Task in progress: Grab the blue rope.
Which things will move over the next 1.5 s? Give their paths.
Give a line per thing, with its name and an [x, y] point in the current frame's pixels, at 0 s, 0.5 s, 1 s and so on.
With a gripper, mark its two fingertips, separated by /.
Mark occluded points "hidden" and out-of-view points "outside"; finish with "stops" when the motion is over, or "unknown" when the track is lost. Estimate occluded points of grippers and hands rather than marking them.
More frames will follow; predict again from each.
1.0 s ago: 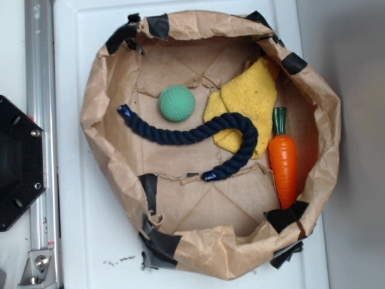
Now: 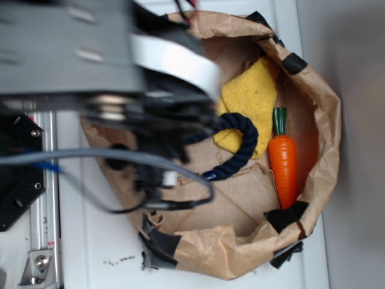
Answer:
dark blue rope: [202, 134] [202, 134] [205, 132] [203, 105]
black robot gripper: [143, 143]/[143, 77] [199, 136]/[204, 88] [229, 128]/[232, 111] [225, 101]/[228, 83]

